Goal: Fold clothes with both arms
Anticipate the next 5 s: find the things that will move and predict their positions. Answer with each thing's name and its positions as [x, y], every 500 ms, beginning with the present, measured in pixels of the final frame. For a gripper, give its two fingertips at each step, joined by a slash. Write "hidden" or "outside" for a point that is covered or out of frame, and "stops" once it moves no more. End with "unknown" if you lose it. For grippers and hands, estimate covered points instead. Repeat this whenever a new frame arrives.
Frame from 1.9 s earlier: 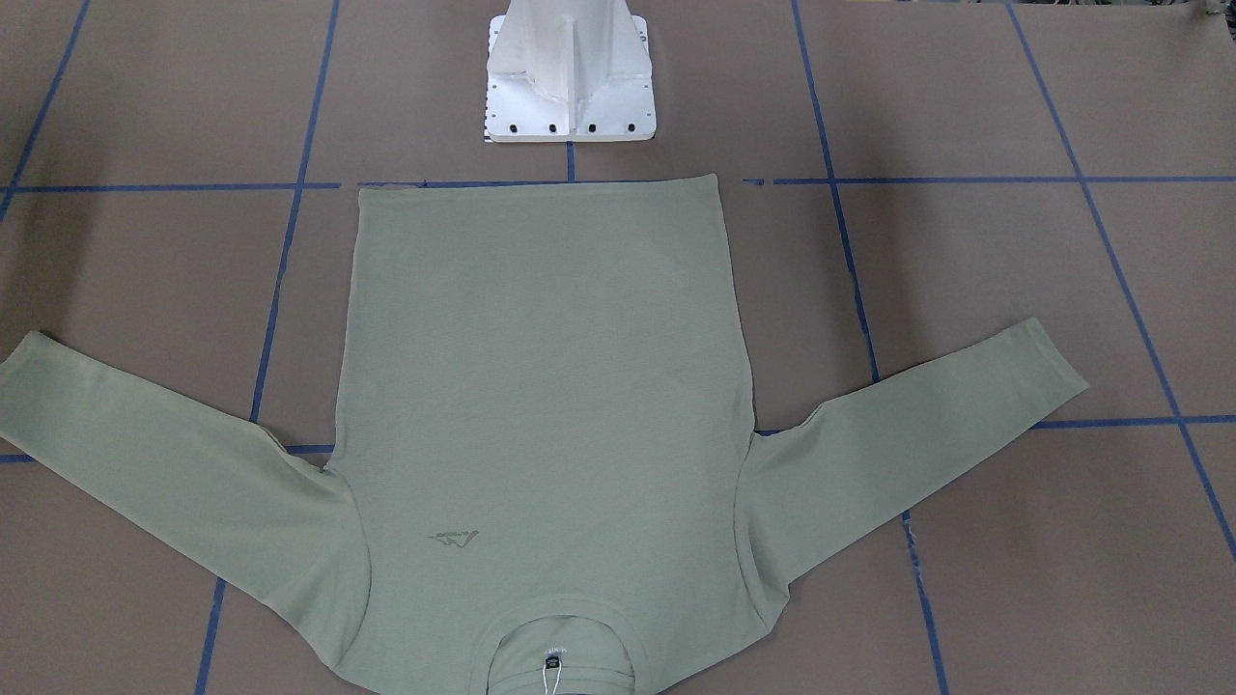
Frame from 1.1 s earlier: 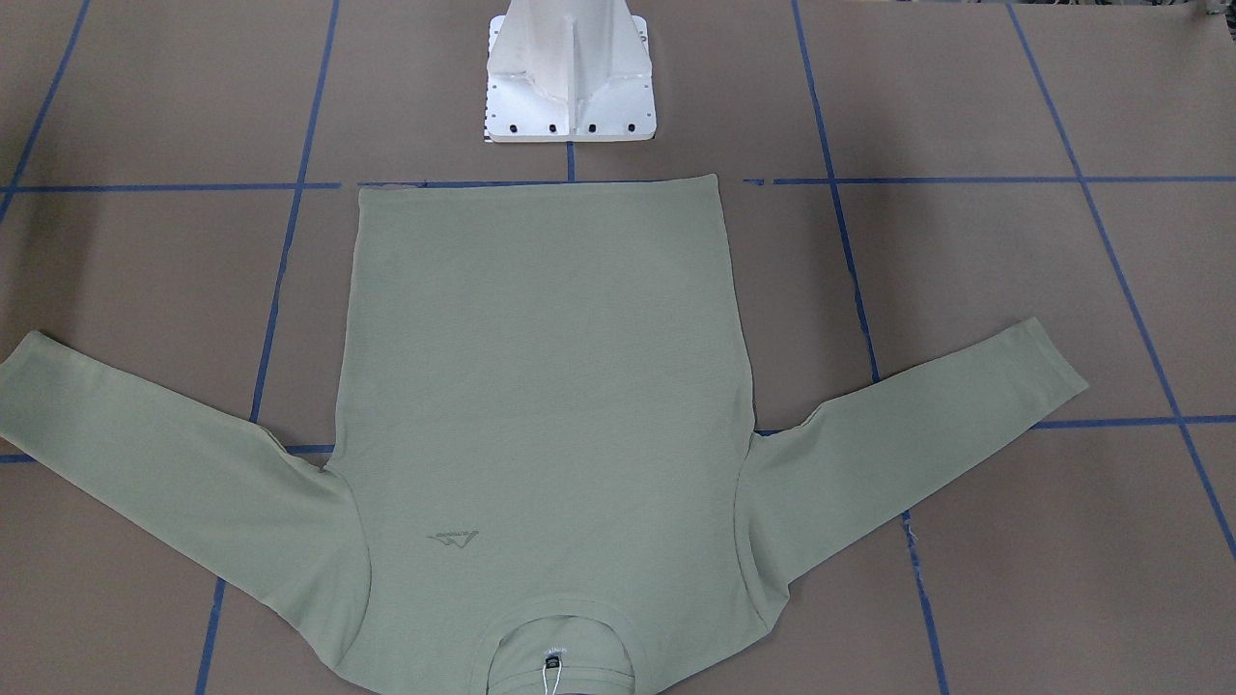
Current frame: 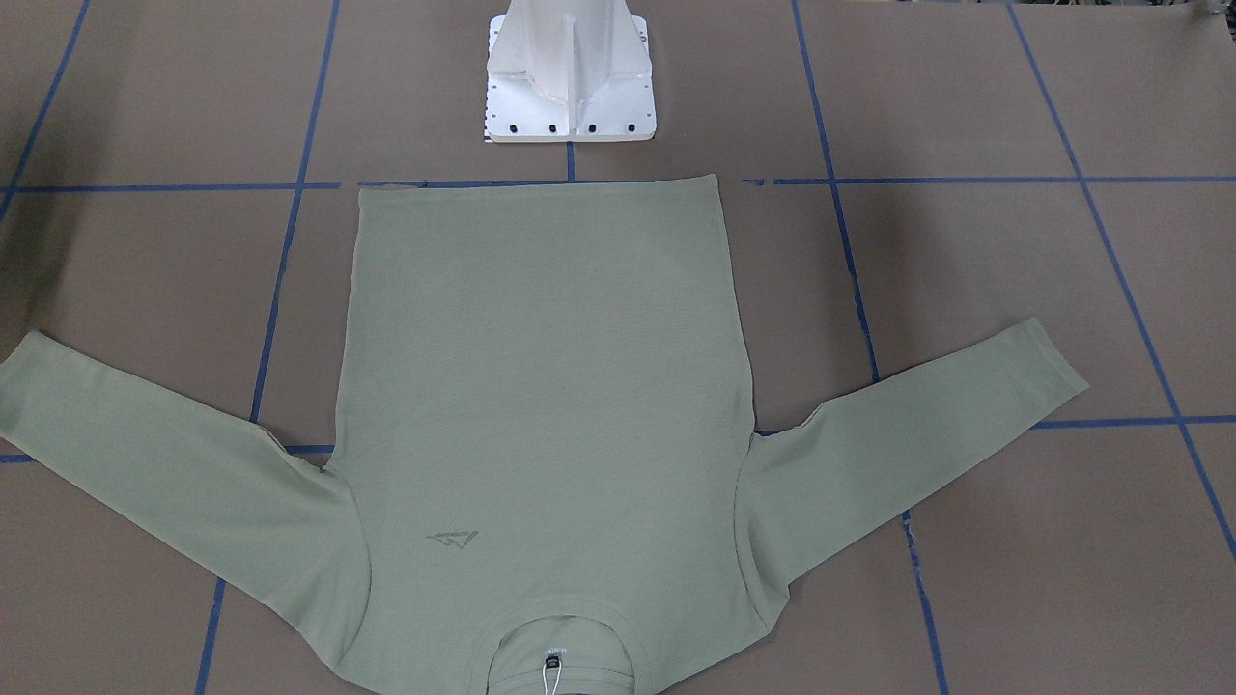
green long-sleeved shirt: [541, 456] [541, 456] [541, 456] [541, 456] [541, 456] [542, 456] [543, 456] [544, 456] [558, 457] [572, 455] [585, 452]
robot's right gripper: outside [2, 362]/outside [20, 373]/outside [32, 376]/outside [25, 379]/outside [14, 382]/[5, 383] [24, 382]/[20, 382] [71, 401]/[67, 402] [186, 458]/[182, 459] [379, 459]/[374, 460] [580, 403]/[576, 404]

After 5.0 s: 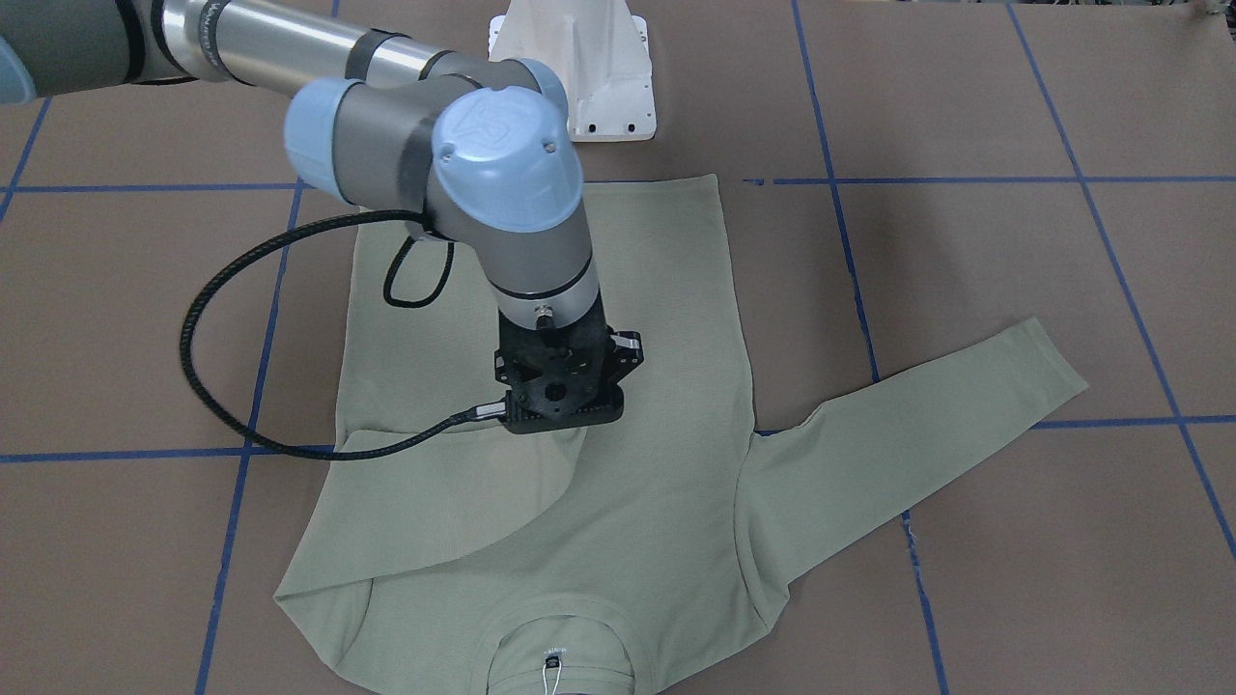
robot's left gripper: outside outside outside outside outside outside/[1159, 304] [1092, 320]/[1028, 322] [1085, 340]/[1026, 347] [1093, 349]/[1035, 357] stops
robot's right gripper: [580, 403]/[576, 404] [626, 382]/[621, 383] [665, 395]/[661, 396] [743, 387]/[700, 399] [730, 378]/[652, 389] [544, 380]/[465, 375] [348, 394]/[266, 387] [226, 377]/[141, 380] [164, 362]/[77, 367] stops

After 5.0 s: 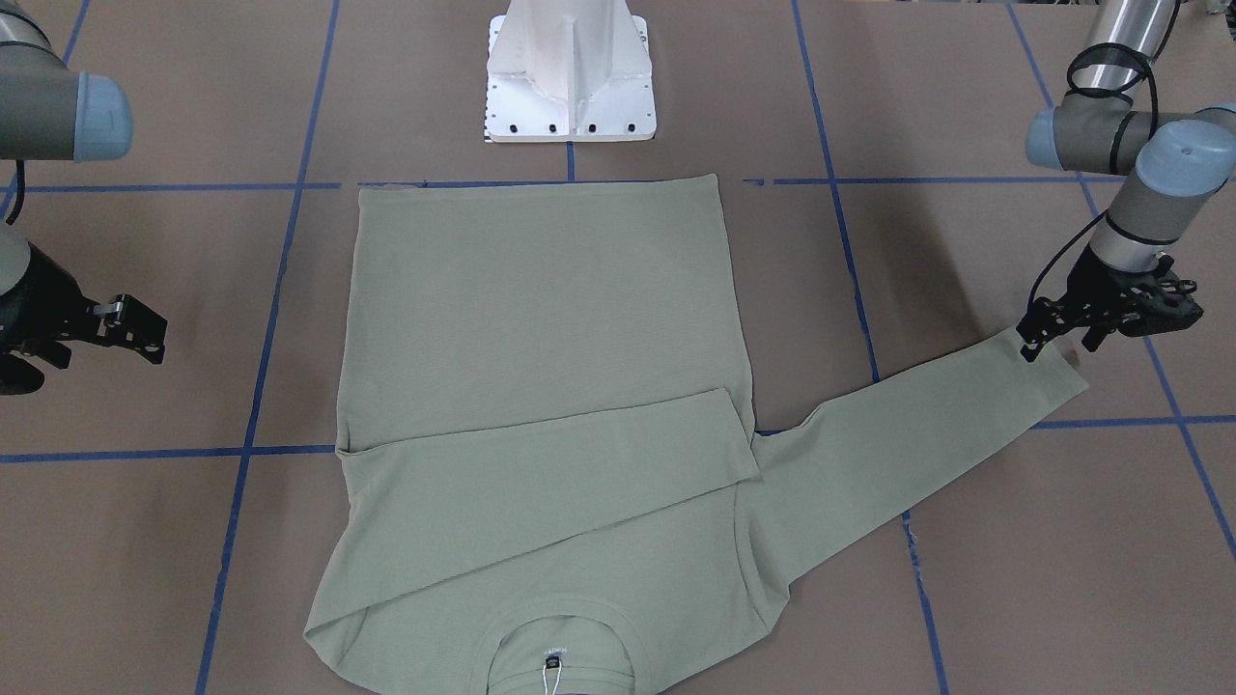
green long-sleeved shirt: [593, 450] [593, 450] [593, 450] [592, 450] [587, 450] [574, 450] [562, 450] [553, 449] stops
robot's left gripper: [1083, 350]/[1026, 358] [1075, 350]/[1026, 358] [1061, 353]/[1028, 359] [1039, 357]/[1035, 358] [1010, 349]/[1008, 349] [929, 392]/[926, 392] [775, 404]/[773, 404] [492, 357]/[489, 357] [431, 370]/[428, 369] [393, 331]/[359, 327] [435, 343]/[355, 329]
robot's right gripper: [159, 356]/[72, 361] [159, 356]/[72, 360] [158, 355]/[71, 359] [156, 356]/[69, 360] [139, 355]/[52, 358] [96, 334]/[9, 334] [51, 316]/outside [36, 314]/outside [36, 317]/outside [39, 321]/outside [52, 318]/outside

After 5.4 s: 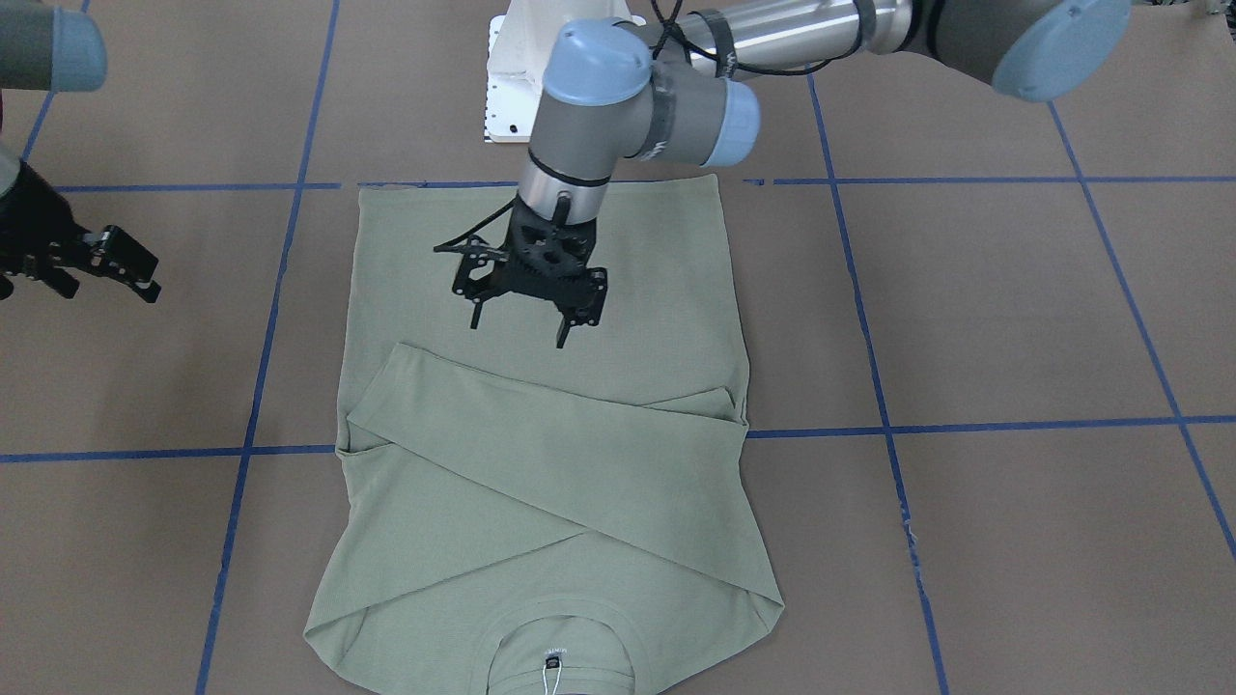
robot's left gripper: [551, 343]/[474, 325] [705, 273]/[629, 248] [745, 256]/[671, 232] [743, 254]/[669, 230] [741, 253]/[667, 229] [742, 253]/[668, 229] [741, 254]/[668, 230] [726, 231]/[659, 216] [707, 182]/[651, 181] [721, 177]/[670, 180] [726, 183]/[680, 187]
robot's right gripper: [152, 297]/[75, 293] [320, 231]/[254, 224] [387, 187]/[325, 181] [396, 193]/[339, 188] [396, 203]/[344, 199] [386, 204]/[359, 202] [378, 198]/[375, 198] stops

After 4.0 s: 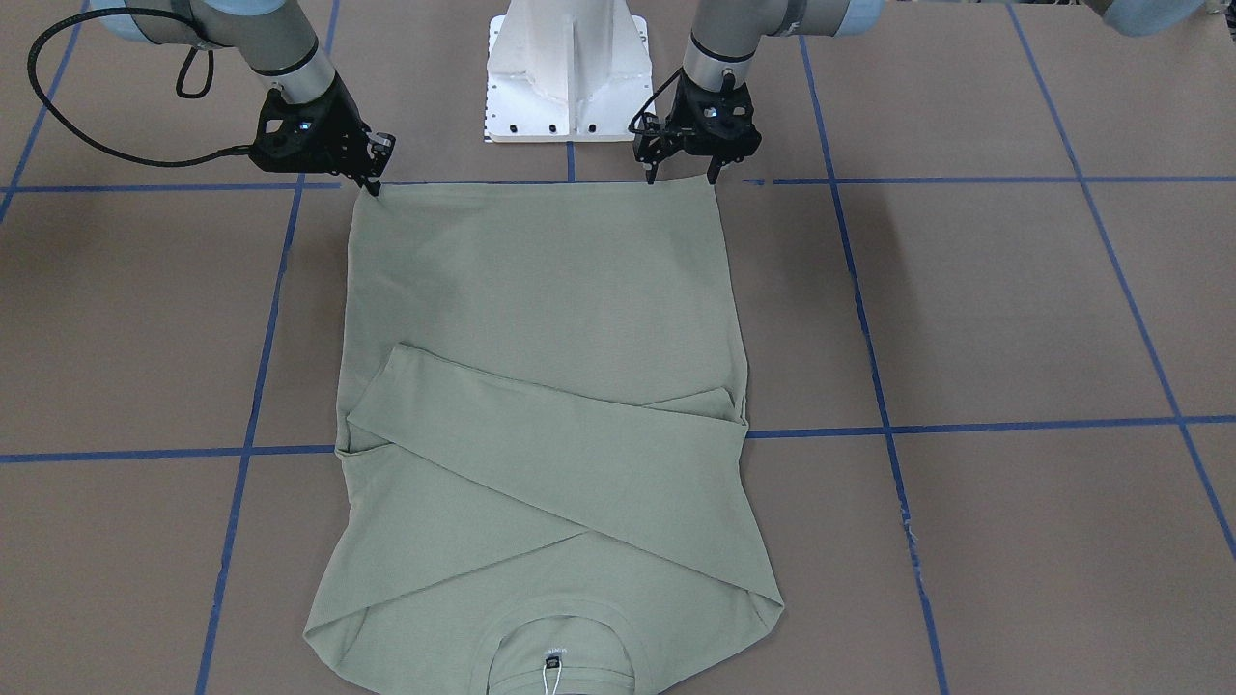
green long-sleeved shirt: [545, 446] [545, 446] [545, 446] [544, 446] [544, 443] [543, 440] [540, 386] [537, 315] [537, 297] [539, 345] [543, 392]
robot's left gripper: [707, 182]/[651, 181] [721, 177]/[670, 180] [726, 183]/[680, 187] [722, 188]/[687, 192] [707, 189]/[693, 190] [699, 175]/[697, 175] [706, 122]/[704, 122] [710, 24]/[708, 24] [714, 49]/[712, 48] [750, 159]/[748, 159] [762, 262]/[760, 262]
robot's right gripper: [376, 193]/[373, 193] [374, 195]/[372, 194] [373, 196]/[370, 196] [371, 196]/[368, 196] [369, 198]/[366, 198] [364, 194]/[361, 194] [346, 133]/[343, 133] [343, 36]/[340, 36] [331, 86]/[329, 86] [306, 182]/[303, 182] [337, 294]/[334, 294]

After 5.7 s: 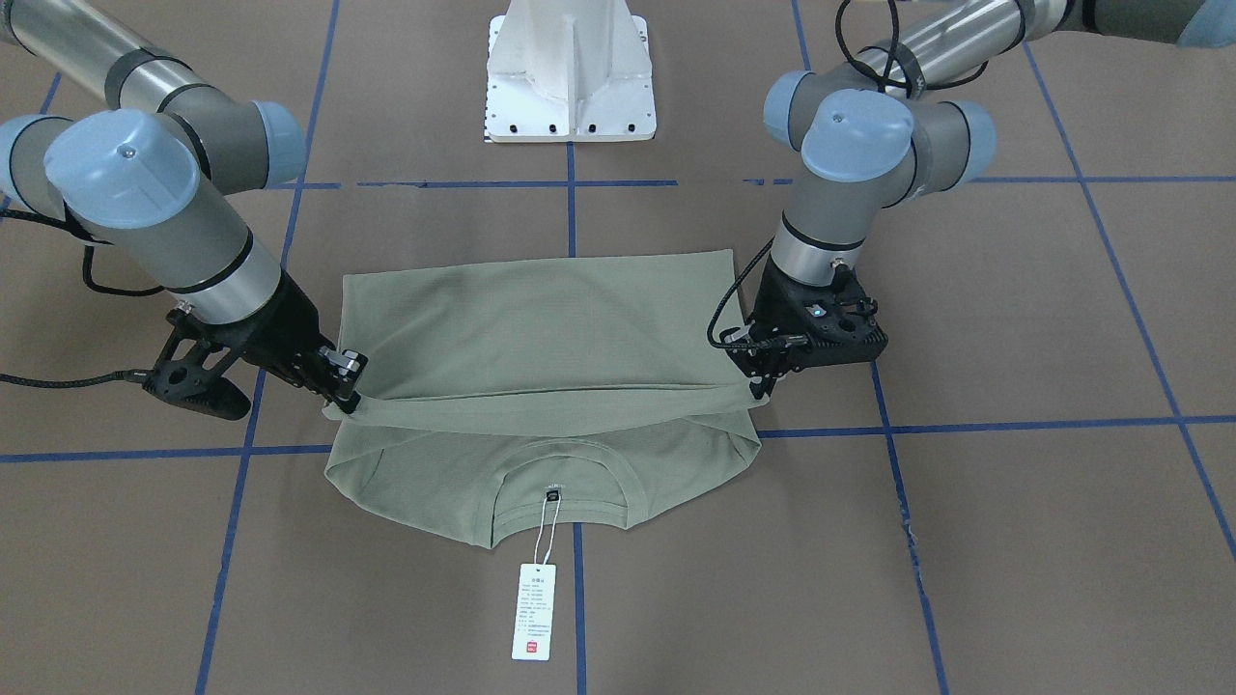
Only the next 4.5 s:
green long-sleeved shirt: [543, 394] [544, 397] [544, 401] [545, 402] [546, 402] [546, 402] [547, 402] [539, 395] [529, 386] [471, 325]
robot's left gripper: [759, 394]/[757, 394] [771, 433]/[769, 434] [778, 453]/[776, 453] [772, 451]/[770, 451] [789, 441]/[744, 447] [790, 408]/[718, 413] [786, 390]/[713, 392] stops
robot's right gripper: [352, 406]/[349, 405] [344, 430]/[340, 429] [338, 465]/[335, 464] [347, 475]/[344, 474] [381, 468]/[339, 456] [386, 365]/[325, 352] [377, 319]/[320, 307] [365, 313]/[342, 308] [338, 270]/[337, 270] [335, 166]/[334, 166]

